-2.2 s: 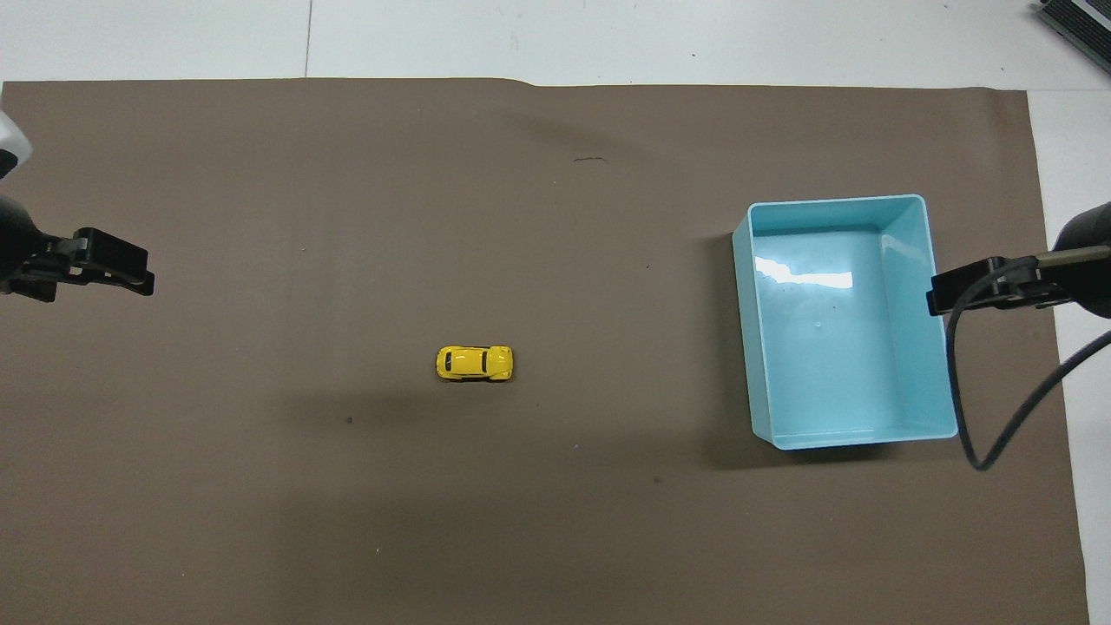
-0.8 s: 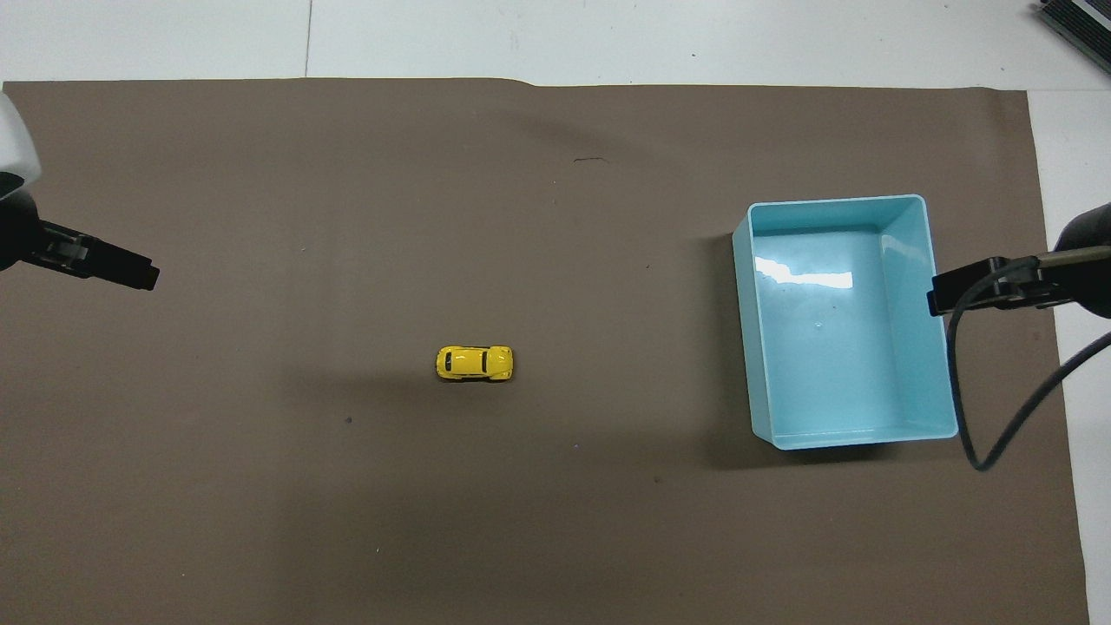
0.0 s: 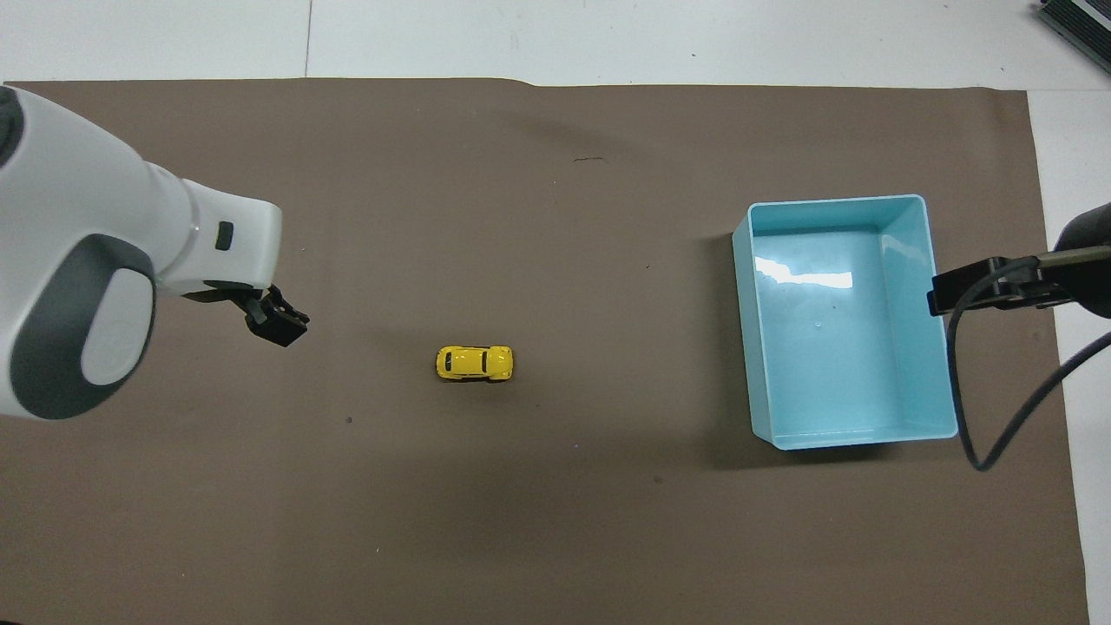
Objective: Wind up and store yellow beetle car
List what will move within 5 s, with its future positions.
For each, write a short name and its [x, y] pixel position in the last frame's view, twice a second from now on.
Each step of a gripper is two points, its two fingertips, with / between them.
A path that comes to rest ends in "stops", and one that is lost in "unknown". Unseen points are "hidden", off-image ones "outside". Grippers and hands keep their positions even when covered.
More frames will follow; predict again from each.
yellow beetle toy car: [474, 363] [474, 363] [474, 363] [474, 363] [474, 363] [475, 363] [484, 361] [494, 371] [462, 370] [416, 367] [387, 366]
robot's left gripper: [297, 319]/[251, 259] [421, 356]/[394, 297] [449, 367]/[439, 304] [470, 390]/[463, 328] [484, 387]/[479, 344] [483, 378]/[479, 349] [492, 373]/[489, 344] [509, 386]/[507, 357] [473, 383]/[471, 355] [419, 380]/[418, 351] [390, 378]/[390, 349]

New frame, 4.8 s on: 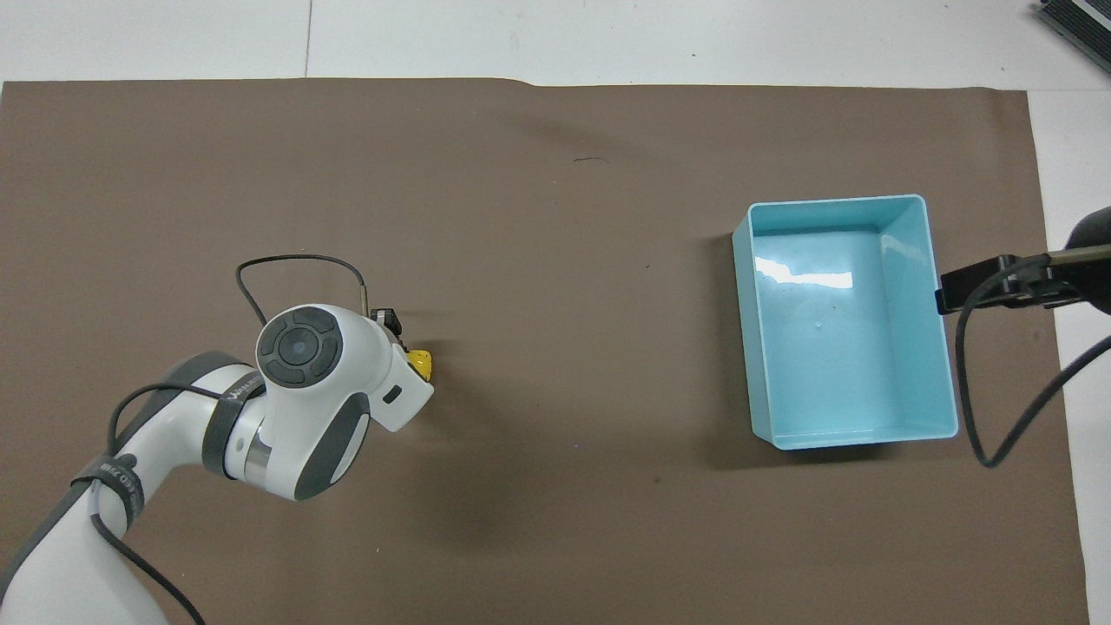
yellow beetle toy car: [392, 365] [382, 368] [480, 373] [708, 379] stops
robot's left gripper: [400, 378]/[399, 350] [381, 391]/[381, 352] [362, 348]/[348, 283] [301, 295]/[245, 247] [224, 248]/[144, 251] [163, 261]/[72, 268] [160, 272]/[68, 279] [121, 296]/[23, 305] [99, 310]/[0, 323] stops
robot's right gripper: [1045, 297]/[945, 302] [1045, 297]/[945, 302] [1045, 297]/[945, 302] [1042, 284]/[942, 290] [988, 279]/[897, 308] [884, 299]/[847, 385] [806, 312]/[806, 398] [737, 331]/[745, 406] [724, 345]/[733, 414] [717, 347]/[727, 411] [703, 347]/[711, 391]

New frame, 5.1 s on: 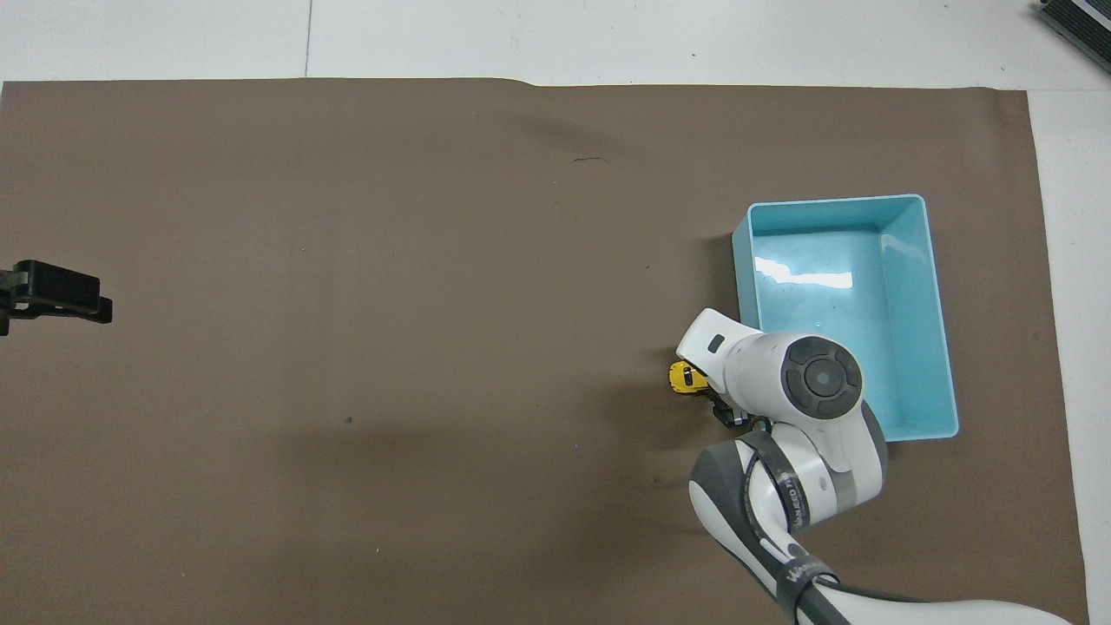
yellow beetle toy car: [708, 377] [690, 354] [712, 327] [817, 302] [835, 306] [819, 314] [810, 314] stops
robot's right gripper: [702, 350]/[710, 388] [684, 334]/[691, 363] [705, 310]/[713, 342] [818, 286]/[825, 318] [831, 291]/[836, 322] [818, 301]/[821, 330] [817, 286]/[823, 338] [857, 242]/[851, 312] [928, 236]/[899, 314] [964, 234]/[923, 314] [984, 242]/[924, 308]

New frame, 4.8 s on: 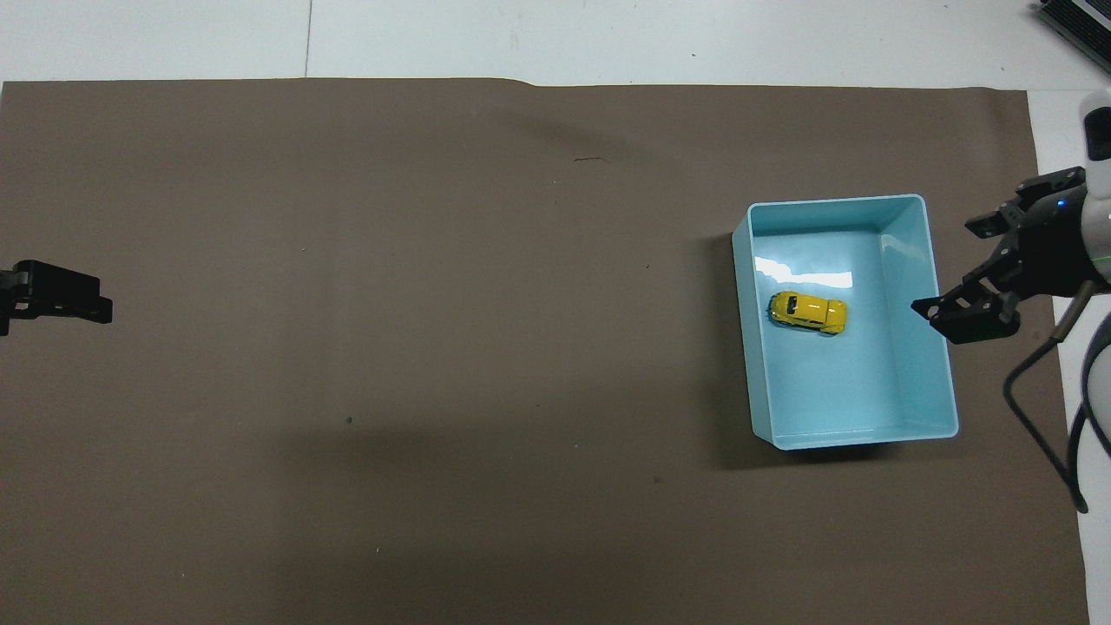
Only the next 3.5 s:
robot's right gripper: [974, 232]/[922, 306] [1018, 252]/[944, 302] [1031, 297]/[934, 288] [1026, 302]/[923, 292] [1034, 301]/[931, 291] [1050, 301]/[947, 288] stops

